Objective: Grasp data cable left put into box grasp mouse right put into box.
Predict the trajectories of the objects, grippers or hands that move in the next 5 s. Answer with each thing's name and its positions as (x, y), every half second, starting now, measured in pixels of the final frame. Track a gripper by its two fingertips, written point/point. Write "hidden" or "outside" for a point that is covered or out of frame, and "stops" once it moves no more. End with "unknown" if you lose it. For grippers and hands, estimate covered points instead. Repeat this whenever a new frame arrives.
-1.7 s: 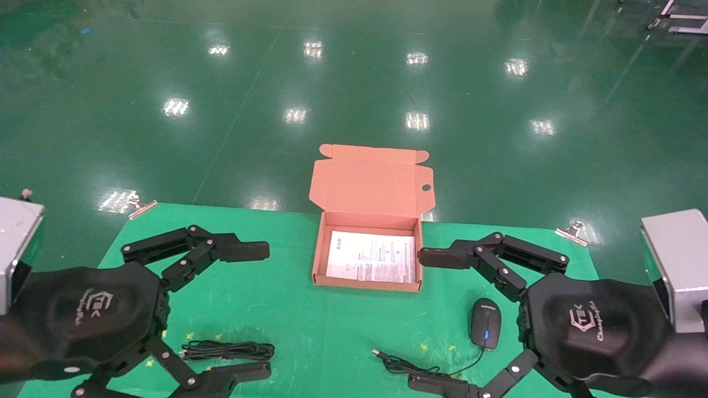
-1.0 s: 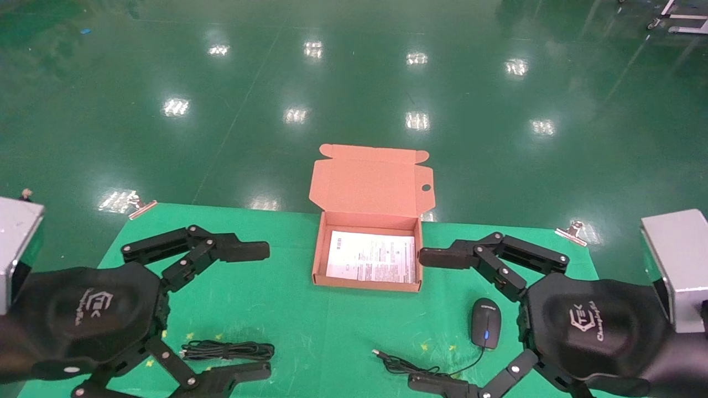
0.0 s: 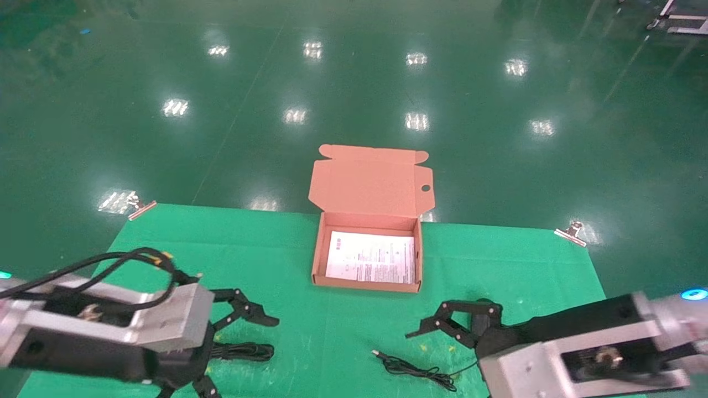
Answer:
bundled black data cable: (228, 350) (228, 350) (228, 350) (228, 350) (228, 350) (228, 350) (228, 350) (228, 345) (223, 330) (238, 245) (268, 151)
black wired mouse: (485, 324) (485, 324) (485, 324) (485, 324) (485, 324) (485, 324) (485, 324) (485, 324) (485, 317) (471, 254) (403, 166)
robot's left gripper: outside/(276, 337) outside/(250, 345) (222, 388)/(236, 338) (223, 379)/(227, 334) (223, 371)/(223, 329) (223, 367)/(223, 327) (225, 364)/(225, 332) (227, 356)/(227, 341) (225, 346)/(225, 339) (228, 264)/(228, 258) (269, 153)/(268, 147)
robot's right gripper: outside/(421, 347) outside/(441, 363) outside/(434, 358) outside/(422, 364) outside/(421, 357) (436, 396)/(424, 352) (432, 392)/(422, 359) (427, 384)/(423, 369) (431, 367)/(430, 362) (460, 242)/(460, 238) (389, 87)/(390, 82)

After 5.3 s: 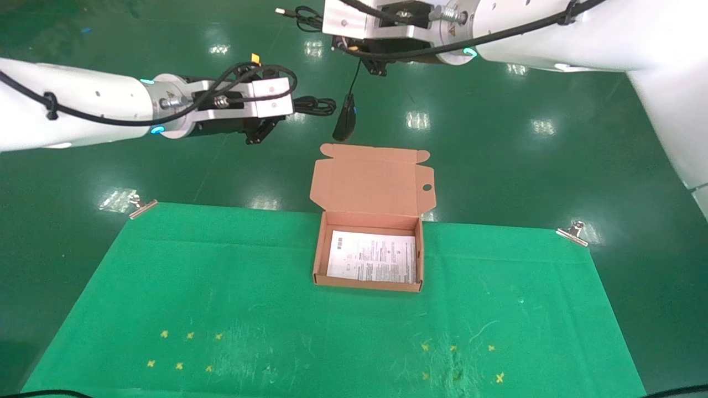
bundled black data cable: (287, 107) (263, 131) (223, 146) (205, 151) (217, 158) (236, 170) (255, 181) (290, 210) (329, 243) (361, 270) (361, 272)
black wired mouse: (345, 118) (366, 141) (359, 191) (348, 231) (346, 246) (349, 250) stops
robot's left gripper: (279, 124)/(279, 117) (261, 138)/(261, 131) (213, 156)/(212, 150) (197, 161)/(196, 155) (196, 161)/(195, 156) (196, 162)/(195, 156) (238, 181)/(237, 175) (317, 216)/(317, 211) (353, 240)/(353, 235) (359, 246)/(359, 241) (357, 238)/(358, 227)
robot's right gripper: (350, 46)/(351, 40) (344, 72)/(345, 67) (335, 133)/(335, 129) (332, 186)/(332, 183) (357, 220)/(357, 216) (361, 229)/(361, 225) (376, 229)/(377, 218) (424, 224)/(430, 198) (465, 225)/(476, 186) (477, 225)/(491, 183) (478, 217)/(492, 174)

